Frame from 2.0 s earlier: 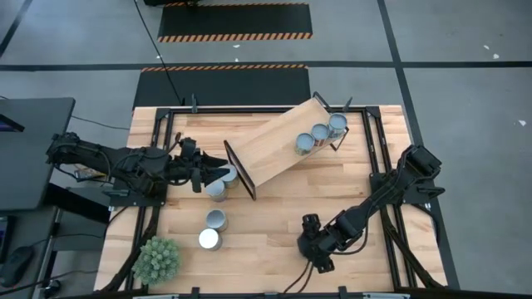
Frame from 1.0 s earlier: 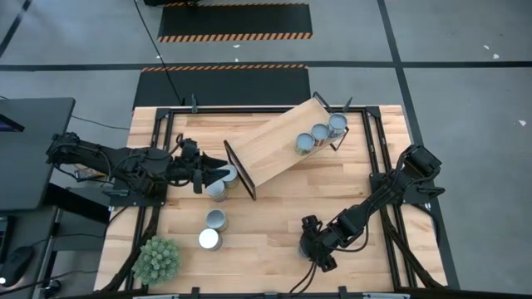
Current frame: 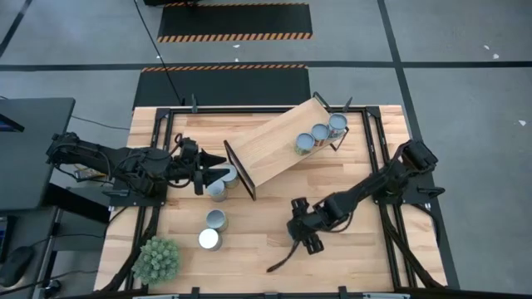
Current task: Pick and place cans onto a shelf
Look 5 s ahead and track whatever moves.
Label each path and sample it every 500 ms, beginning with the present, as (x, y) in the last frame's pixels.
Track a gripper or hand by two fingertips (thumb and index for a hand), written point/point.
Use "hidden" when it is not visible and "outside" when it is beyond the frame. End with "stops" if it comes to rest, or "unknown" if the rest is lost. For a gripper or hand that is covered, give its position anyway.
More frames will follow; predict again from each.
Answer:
tin can with grey lid: (297, 230) (294, 199) (288, 166) (288, 161) (289, 156) stops
robot's left gripper: (227, 159)/(230, 170) (225, 157)/(227, 167) (224, 153)/(227, 163) (224, 153)/(227, 163) (224, 154)/(227, 164) (224, 154)/(227, 164) (223, 161)/(227, 172) (214, 168)/(220, 181) (219, 169)/(227, 182) (217, 162)/(227, 179) (217, 168)/(227, 185)
robot's right gripper: (297, 238)/(292, 223) (294, 206)/(292, 190) (285, 173)/(285, 157) (282, 163)/(281, 148) (288, 165)/(287, 149) (289, 164)/(288, 146) (286, 163)/(285, 145) (278, 156)/(278, 135) (278, 179)/(280, 156) (289, 199)/(293, 177) (290, 203)/(295, 181)

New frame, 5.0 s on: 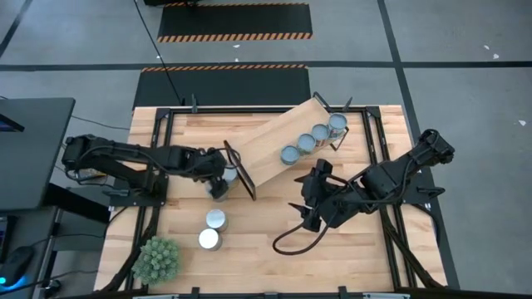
tin can with pale label: (216, 190) (216, 190) (216, 190) (202, 189) (195, 187) (195, 184) (196, 183) stops
robot's left gripper: (217, 168)/(227, 185) (212, 171)/(225, 185) (212, 173)/(226, 187) (209, 173)/(222, 188) (193, 176)/(201, 195) (192, 173)/(197, 193) (187, 168)/(189, 189) (187, 169)/(187, 189) (187, 167)/(188, 187) (193, 169)/(193, 189) (196, 171)/(196, 188)

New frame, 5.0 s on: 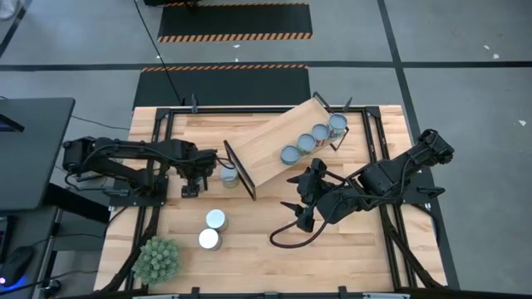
tin can with pale label: (195, 179) (190, 172) (195, 143) (217, 118) (243, 127) (249, 140) (251, 142) stops
robot's left gripper: (196, 171)/(196, 188) (189, 164)/(192, 180) (189, 130)/(196, 146) (214, 105)/(222, 120) (240, 119)/(248, 133) (244, 129)/(251, 144) (249, 130)/(256, 147) (255, 130)/(262, 147) (265, 124)/(272, 142) (271, 109)/(277, 127) (263, 92)/(271, 112)
robot's right gripper: (282, 202)/(288, 181) (282, 199)/(288, 178) (284, 191)/(290, 170) (288, 184)/(295, 163) (290, 181)/(297, 161) (289, 180)/(296, 161) (288, 181)/(295, 161) (288, 181)/(295, 161) (288, 181)/(295, 161) (288, 180)/(295, 160) (289, 166)/(297, 148)

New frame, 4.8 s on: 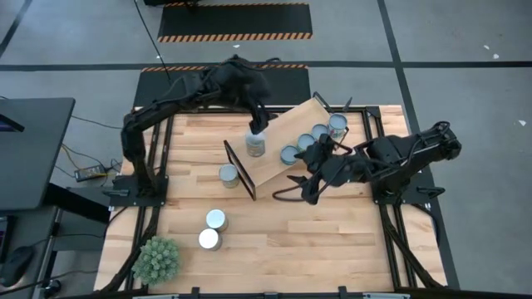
robot's left gripper: (269, 96)/(277, 116) (256, 87)/(262, 108) (249, 79)/(255, 96) (246, 90)/(254, 107) (235, 109)/(240, 128) (225, 111)/(230, 130) (208, 120)/(217, 135) (197, 127)/(205, 139) (190, 131)/(198, 139) stops
robot's right gripper: (288, 177)/(295, 158) (286, 150)/(296, 133) (278, 125)/(287, 111) (277, 113)/(281, 97) (268, 115)/(273, 98) (261, 117)/(267, 99) (246, 124)/(251, 106) (235, 126)/(239, 109) (243, 133)/(246, 113) (247, 145)/(249, 123) (250, 149)/(253, 127)

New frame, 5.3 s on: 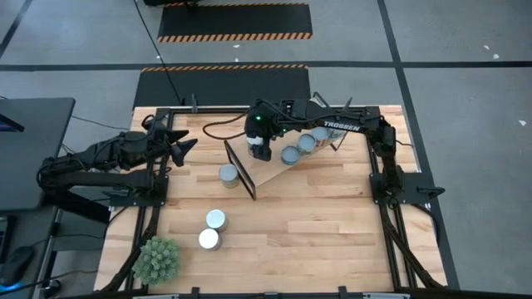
tin can with pale label: (257, 143) (258, 137) (275, 117) (290, 108) (303, 105) (307, 101) (312, 106) stops
hand on the right: outside outside outside outside outside outside (369, 296)/(365, 277) (370, 295)/(365, 273) (373, 295)/(369, 272) (379, 294)/(377, 271) (388, 294)/(388, 270)
robot's right gripper: (251, 149)/(255, 129) (253, 141)/(261, 126) (269, 125)/(277, 111) (285, 109)/(295, 97) (297, 109)/(306, 96) (302, 107)/(305, 91) (309, 113)/(308, 98) (311, 115)/(309, 96) (314, 113)/(313, 94) (320, 111)/(319, 91) (323, 108)/(322, 89)

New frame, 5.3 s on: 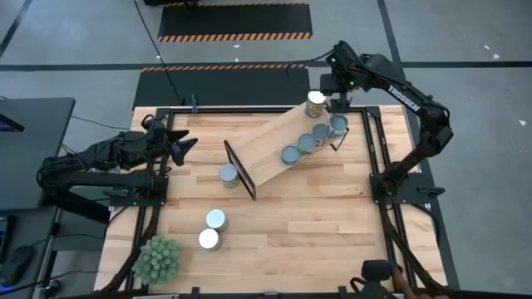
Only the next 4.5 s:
tin can with yellowish label: (229, 175) (229, 175) (229, 175) (229, 175) (229, 176) (230, 176) (230, 176) (228, 176) (209, 151) (225, 109)
robot's left gripper: (190, 132)/(198, 139) (202, 152)/(208, 161) (208, 158)/(219, 171) (217, 165)/(228, 179) (217, 168)/(226, 184) (223, 169)/(232, 186) (227, 165)/(236, 181) (227, 169)/(234, 182) (204, 150)/(212, 164) (215, 94)/(227, 106)
robot's right gripper: (330, 102)/(330, 82) (317, 86)/(326, 64) (285, 108)/(292, 84) (278, 120)/(284, 96) (278, 119)/(284, 96) (278, 120)/(284, 97) (277, 120)/(284, 97) (277, 120)/(284, 97) (278, 118)/(284, 95) (277, 114)/(285, 91)

